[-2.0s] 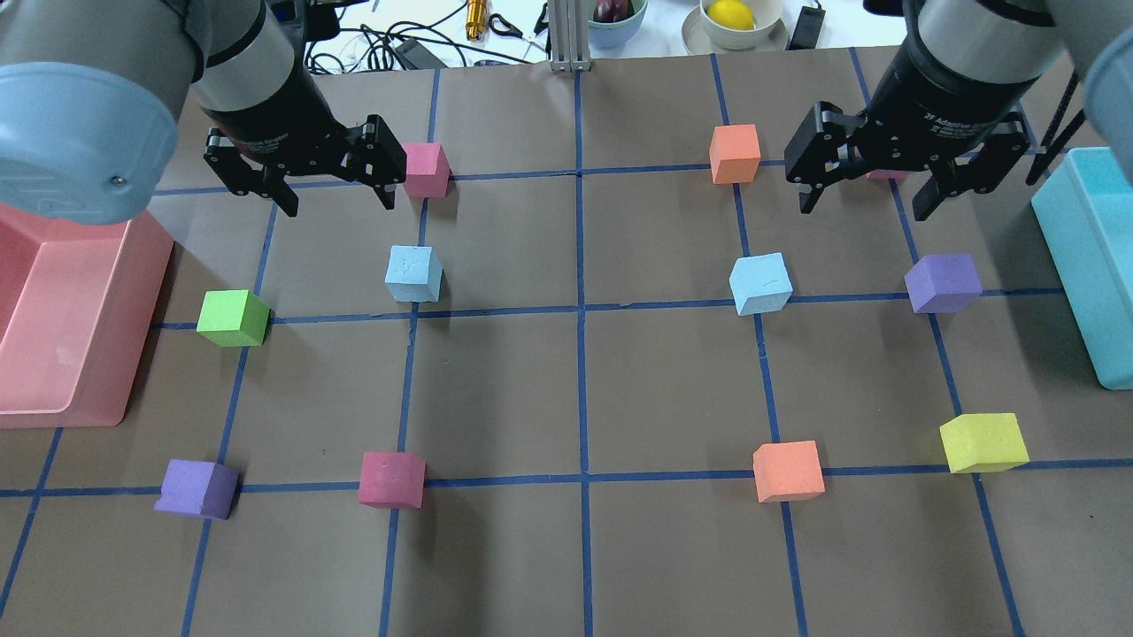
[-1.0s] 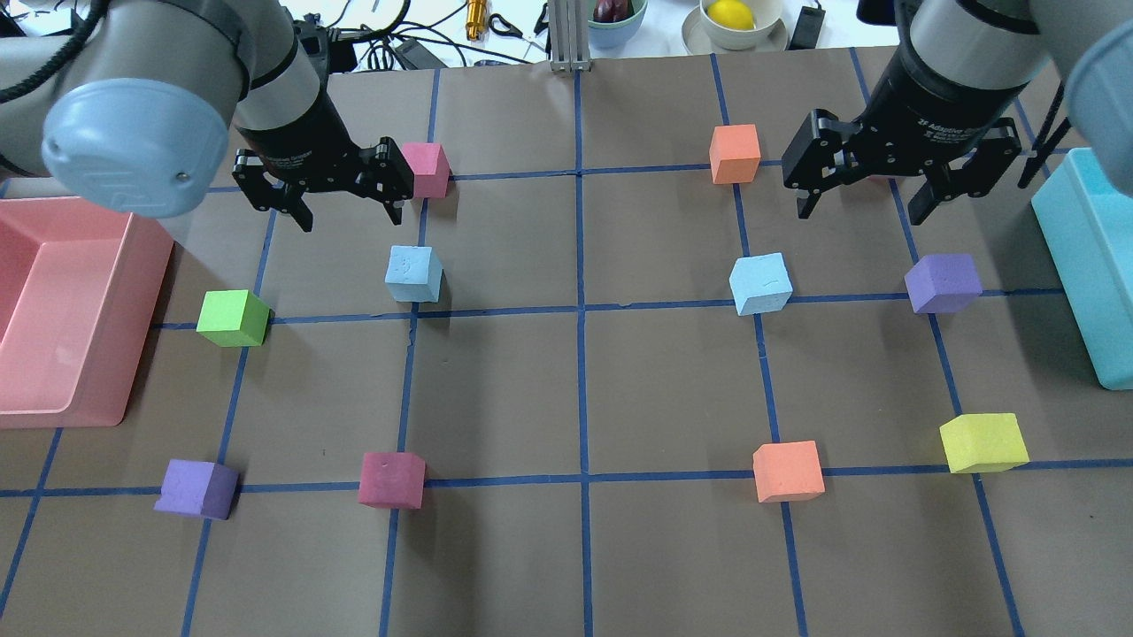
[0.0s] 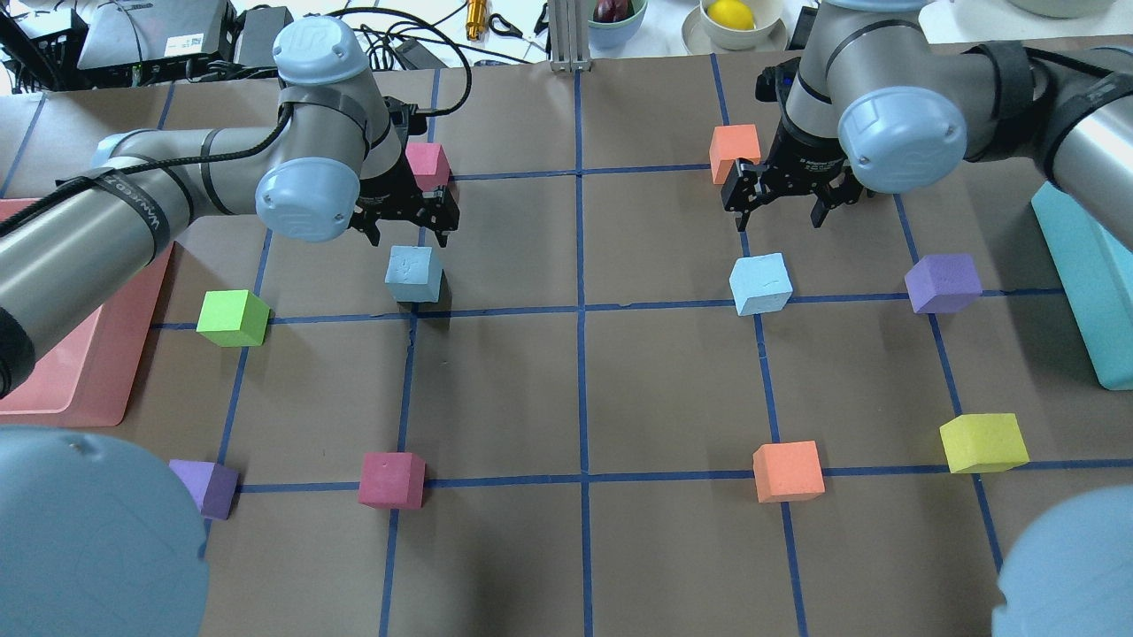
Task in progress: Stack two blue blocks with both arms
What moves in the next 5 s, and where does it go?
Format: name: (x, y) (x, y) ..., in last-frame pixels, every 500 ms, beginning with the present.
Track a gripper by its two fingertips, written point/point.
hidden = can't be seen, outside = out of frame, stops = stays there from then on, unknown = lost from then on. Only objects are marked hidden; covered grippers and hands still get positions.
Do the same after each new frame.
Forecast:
light blue block: (414, 273) (414, 273) (414, 272) (413, 268) (411, 253) (411, 245) (410, 243) (409, 243) (411, 244) (406, 243) (437, 266)
light blue block: (759, 283) (759, 283) (759, 284) (759, 286) (703, 292) (622, 341) (596, 373) (588, 394) stops
robot's left gripper: (380, 243)/(442, 244) (390, 262)/(448, 265) (388, 262)/(440, 265) (399, 261)/(431, 262) (399, 244)/(430, 245) (398, 234)/(429, 235) (397, 232)/(428, 233) (397, 233)/(429, 233) (397, 233)/(430, 233) (392, 232)/(426, 233) (418, 250)/(454, 250)
robot's right gripper: (743, 225)/(812, 222) (732, 253)/(795, 246) (729, 275)/(789, 268) (737, 283)/(777, 278) (694, 276)/(734, 276) (596, 330)/(637, 335) (572, 373)/(611, 377) (569, 384)/(608, 387) (562, 381)/(603, 383) (555, 353)/(620, 358) (621, 270)/(692, 281)

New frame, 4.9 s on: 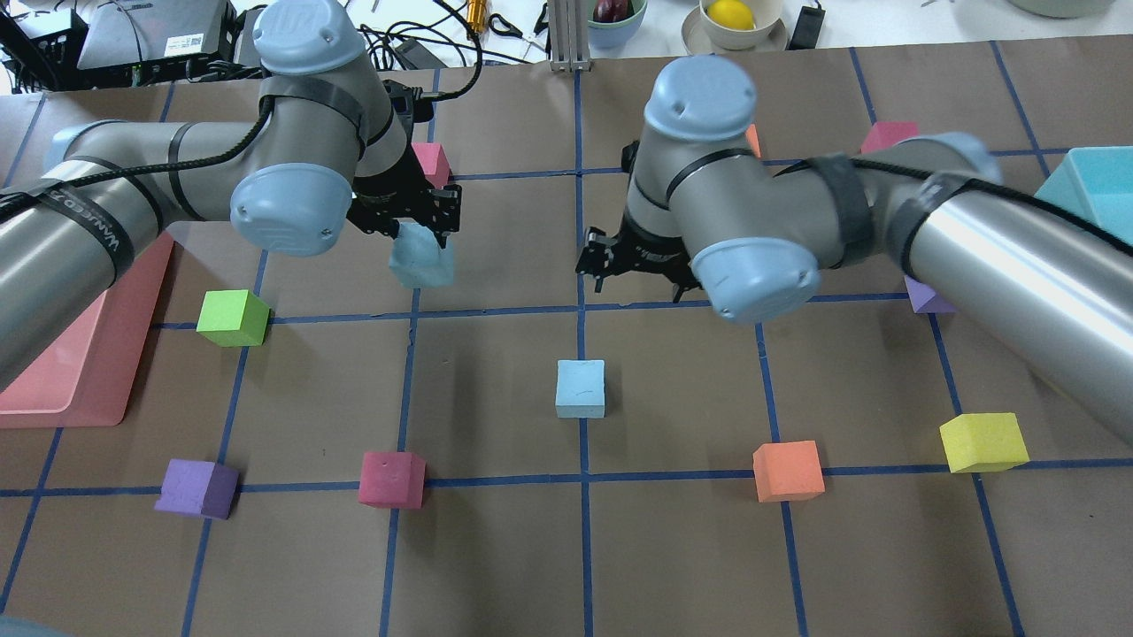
light blue block: (421, 257) (515, 310) (572, 356) (577, 364) stops
robot's left gripper: (408, 246)/(443, 245) (495, 298)/(531, 295) (553, 344)/(590, 342) (557, 358)/(594, 356) (560, 361)/(596, 359) (561, 357)/(598, 354) (561, 358)/(597, 356) (548, 359)/(610, 355) (516, 326)/(587, 322) (387, 248)/(464, 246) (258, 204)/(344, 200)
robot's right gripper: (601, 287)/(671, 298) (716, 215)/(796, 228) (773, 208)/(862, 214) (780, 213)/(871, 216) (784, 221)/(878, 223) (779, 232)/(873, 235) stops

